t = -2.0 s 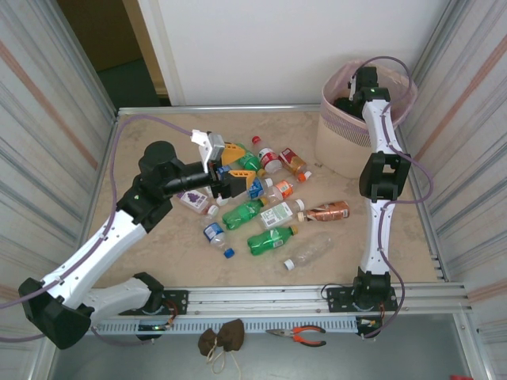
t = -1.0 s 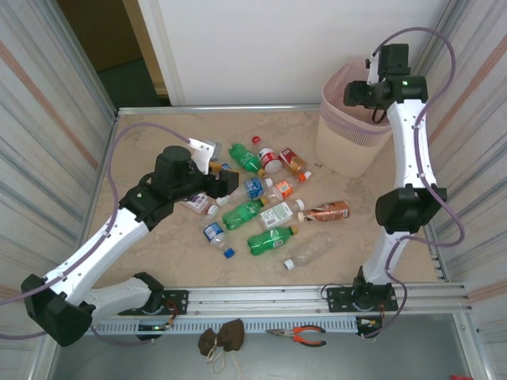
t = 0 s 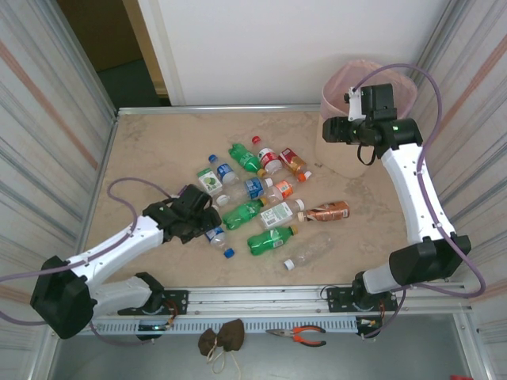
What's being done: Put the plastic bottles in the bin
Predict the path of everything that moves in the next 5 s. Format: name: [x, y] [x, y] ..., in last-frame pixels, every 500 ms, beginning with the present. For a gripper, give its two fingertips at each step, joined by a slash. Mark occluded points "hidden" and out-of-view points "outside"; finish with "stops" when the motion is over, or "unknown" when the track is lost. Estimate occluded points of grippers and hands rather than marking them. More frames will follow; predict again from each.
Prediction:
clear bottle with blue label and cap: [215, 235] [215, 235] [214, 236] [212, 231] [220, 205] [241, 182] [254, 170] [257, 173] [257, 173] [276, 146] [317, 104]
robot's left gripper: [196, 232]/[216, 222] [205, 241]/[224, 230] [212, 247]/[228, 238] [210, 245]/[223, 239] [220, 211]/[232, 210] [248, 179]/[256, 188] [262, 176]/[265, 189] [268, 181]/[268, 197] [268, 181]/[268, 196] [259, 168]/[264, 193] [251, 168]/[260, 192]
robot's right gripper: [328, 130]/[350, 129] [327, 129]/[349, 128] [325, 131]/[346, 130] [323, 131]/[344, 130] [313, 131]/[331, 130] [283, 143]/[295, 135] [258, 178]/[267, 155] [251, 183]/[258, 163] [252, 181]/[257, 165] [260, 163]/[268, 149] [310, 95]/[323, 94]

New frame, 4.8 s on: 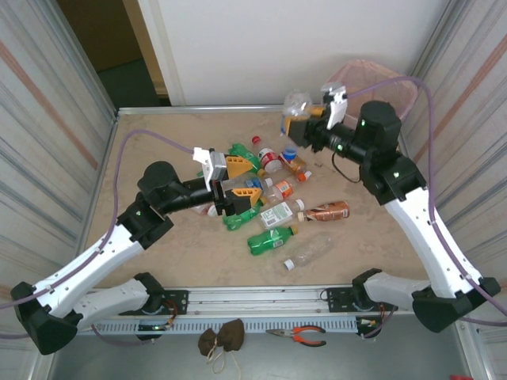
clear bottle with blue label and cap: [295, 120] [349, 79] hidden hidden hidden hidden hidden hidden hidden hidden hidden
robot's left gripper: [252, 167]/[260, 191] [249, 169]/[258, 192] [249, 167]/[259, 189] [246, 167]/[257, 186] [243, 168]/[255, 184] [241, 168]/[253, 185] [237, 169]/[250, 184] [227, 172]/[243, 184] [207, 178]/[226, 179] [182, 194]/[199, 184] [172, 202]/[189, 184]
robot's right gripper: [288, 119]/[300, 113] [344, 70]/[357, 74] [367, 64]/[376, 72] [344, 94]/[352, 103] [332, 109]/[341, 120] [329, 103]/[340, 116] [326, 94]/[337, 111] [336, 78]/[350, 94] [344, 74]/[361, 89] [349, 76]/[367, 90] [349, 81]/[368, 96]

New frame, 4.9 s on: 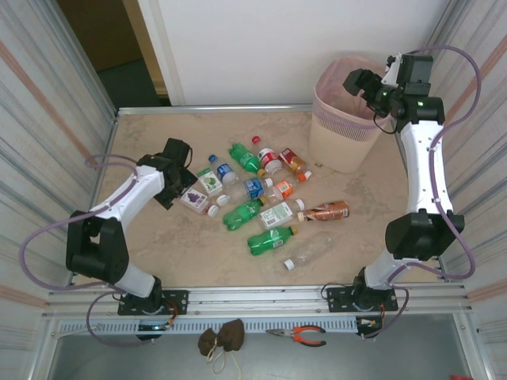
square bottle with purple label: [196, 201] [196, 201] [197, 200] [197, 199] [193, 192] [199, 171] [218, 148] [240, 152] [245, 158] [245, 159] [264, 139]
robot's left gripper: [172, 200]/[188, 184] [179, 205]/[194, 185] [181, 201]/[193, 183] [180, 199]/[190, 184] [176, 192]/[186, 178] [179, 162]/[190, 150] [206, 126]/[212, 128] [238, 133]/[237, 156] [244, 141]/[242, 167] [244, 142]/[241, 168] [234, 136]/[237, 169]
robot's right gripper: [348, 83]/[367, 97] [350, 81]/[369, 95] [349, 87]/[369, 100] [350, 86]/[369, 99] [343, 91]/[363, 103] [303, 110]/[320, 113] [271, 134]/[282, 121] [255, 167]/[255, 136] [250, 181]/[247, 151] [250, 178]/[248, 153] [262, 154]/[266, 132]

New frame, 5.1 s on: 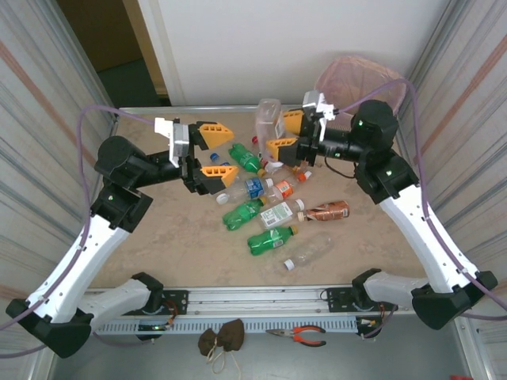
square bottle with purple label: [270, 132] [341, 70] [368, 72] [354, 93] hidden hidden hidden hidden hidden hidden hidden
robot's left gripper: [233, 137]/[237, 169] [234, 138]/[240, 167] [234, 140]/[242, 166] [234, 143]/[243, 165] [234, 144]/[243, 165] [233, 143]/[243, 164] [231, 145]/[243, 163] [235, 152]/[247, 165] [238, 154]/[250, 166] [238, 156]/[250, 168] [235, 168]/[247, 180]
robot's right gripper: [269, 142]/[275, 123] [332, 70]/[347, 69] [367, 63]/[379, 74] [350, 80]/[363, 92] [342, 106]/[355, 116] [338, 112]/[354, 124] [344, 96]/[361, 111] [357, 80]/[377, 95] [355, 110]/[376, 123] [320, 175]/[338, 190] [310, 228]/[325, 245]

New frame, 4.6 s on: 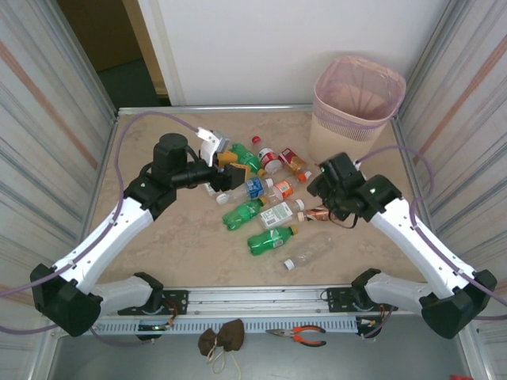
clear unlabelled bottle with white cap: [311, 250] [311, 251] [311, 251] [310, 252] [309, 251] [310, 245] [322, 224] [344, 181] [359, 117] [371, 82] hidden
robot's left gripper: [238, 158]/[250, 170] [235, 170]/[246, 183] [235, 170]/[246, 183] [235, 172]/[246, 185] [233, 170]/[244, 183] [232, 171]/[243, 183] [231, 165]/[242, 178] [230, 160]/[242, 170] [229, 158]/[243, 167] [227, 156]/[241, 164] [226, 156]/[240, 164]
robot's right gripper: [316, 189]/[333, 205] [310, 233]/[324, 250] [304, 239]/[317, 259] [302, 247]/[313, 266] [301, 245]/[311, 263] [300, 244]/[309, 259] [315, 221]/[324, 236] [334, 176]/[349, 185] [348, 118]/[365, 125] [366, 78]/[382, 86] [359, 94]/[374, 100]

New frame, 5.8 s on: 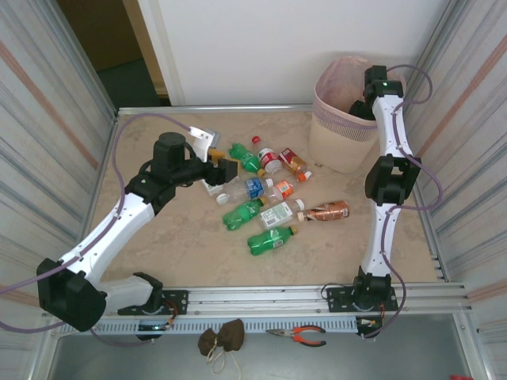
square bottle with green label: [213, 184] [213, 184] [213, 184] [213, 184] [213, 184] [213, 184] [213, 184] [213, 184] [211, 183] [207, 179] [203, 176]
robot's left gripper: [226, 156]/[240, 164] [225, 156]/[239, 164] [225, 156]/[240, 164] [226, 159]/[240, 165] [205, 165]/[224, 164] [197, 174]/[216, 169] [193, 179]/[211, 171] [197, 176]/[216, 166] [197, 179]/[215, 169] [195, 177]/[211, 169] [189, 175]/[205, 167]
robot's right gripper: [352, 123]/[369, 130] [349, 120]/[371, 128] [354, 103]/[377, 112] [352, 86]/[378, 94] [330, 108]/[356, 114] [327, 125]/[351, 130] [328, 126]/[354, 131] [329, 125]/[354, 131] [329, 126]/[354, 132] [328, 127]/[353, 133] [325, 128]/[349, 134]

